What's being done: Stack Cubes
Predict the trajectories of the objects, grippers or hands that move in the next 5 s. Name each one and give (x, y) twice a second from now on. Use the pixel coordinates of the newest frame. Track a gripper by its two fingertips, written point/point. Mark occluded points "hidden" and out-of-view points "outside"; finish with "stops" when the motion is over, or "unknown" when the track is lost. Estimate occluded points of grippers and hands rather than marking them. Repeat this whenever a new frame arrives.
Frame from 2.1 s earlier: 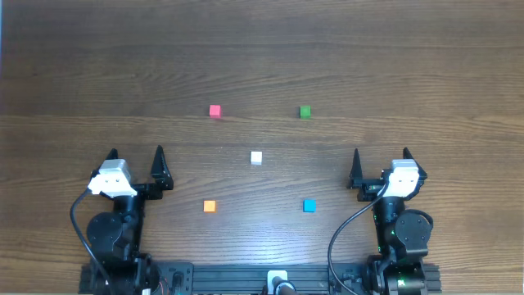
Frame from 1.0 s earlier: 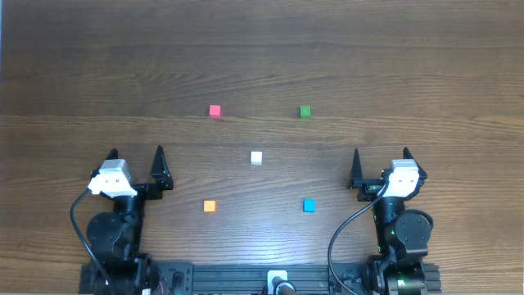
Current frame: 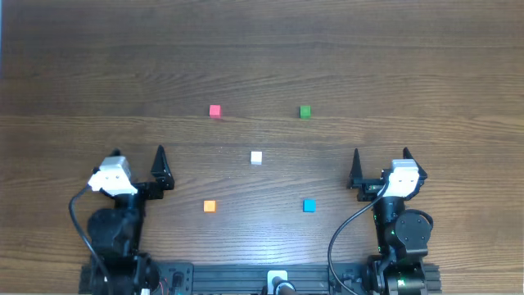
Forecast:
robot's left gripper: (118, 151)/(159, 146) (135, 91)/(178, 87) (195, 79)/(233, 77) (203, 104)/(236, 103) (204, 110)/(230, 110) (209, 112)/(222, 112) (211, 111)/(219, 110) (240, 117)/(250, 116) (259, 149)/(268, 148) (255, 151)/(264, 150) (255, 152)/(263, 151)

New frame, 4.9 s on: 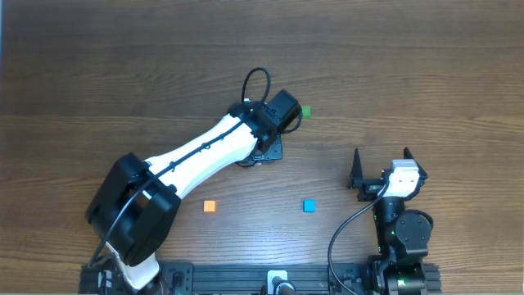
robot's left gripper: (255, 152)/(263, 151) (252, 152)/(260, 151) (252, 153)/(260, 152) (238, 155)/(275, 151) (228, 151)/(270, 147) (196, 193)/(236, 190) (199, 197)/(233, 195) (200, 202)/(229, 199) (206, 204)/(224, 203) (212, 204)/(220, 203) (219, 192)/(227, 191)

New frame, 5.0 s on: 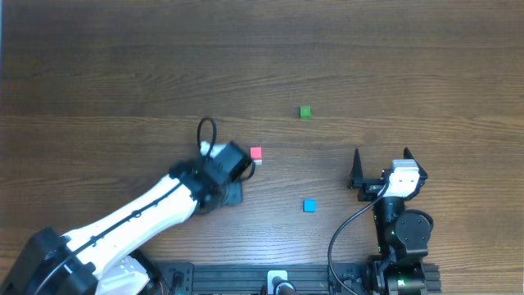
robot's left gripper: (219, 192)/(227, 191) (250, 137)/(259, 135) (252, 147)/(261, 146) (252, 151)/(260, 150) (252, 151)/(261, 150) (252, 151)/(261, 150) (251, 151)/(262, 149) (240, 147)/(278, 142) (210, 77)/(253, 62) (125, 103)/(163, 87) (101, 139)/(147, 135)

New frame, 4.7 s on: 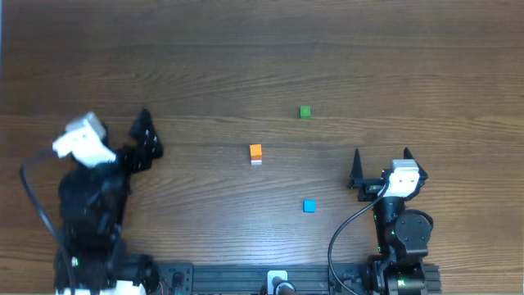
robot's left gripper: (103, 124)/(144, 111) (110, 144)/(156, 143) (122, 143)/(166, 146) (127, 147)/(170, 150) stops
robot's right gripper: (359, 150)/(403, 149) (359, 150)/(403, 149) (359, 150)/(403, 149) (359, 150)/(403, 149) (359, 150)/(403, 149) (363, 145)/(409, 144) (365, 132)/(417, 124) (310, 79)/(356, 66) (288, 93)/(325, 92) (287, 106)/(322, 108) (291, 111)/(320, 108)

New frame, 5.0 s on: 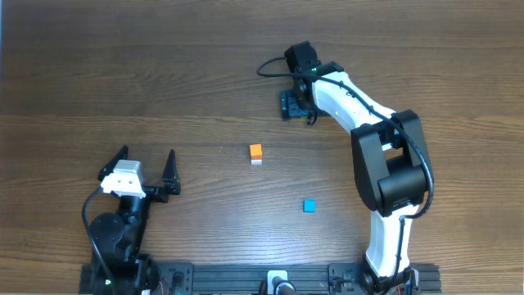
robot's right gripper: (291, 111)/(320, 108) (292, 108)/(319, 106) (293, 109)/(317, 107) (299, 113)/(310, 112) (302, 113)/(306, 113) (284, 117)/(289, 117) (251, 146)/(257, 145) (250, 150)/(256, 149) (252, 148)/(257, 147) (252, 147)/(258, 147) (248, 147)/(264, 145)

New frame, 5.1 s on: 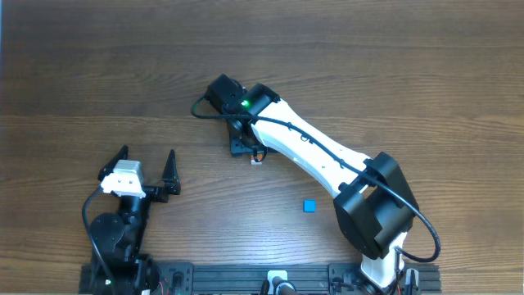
robot's right gripper: (244, 147)/(268, 145) (239, 150)/(277, 144) (264, 168)/(306, 159) (296, 200)/(334, 199) (293, 203)/(325, 203) (304, 204)/(314, 204) (306, 203)/(311, 202) (276, 137)/(282, 137) (256, 137)/(262, 137) (249, 138)/(255, 137) (250, 140)/(256, 139)

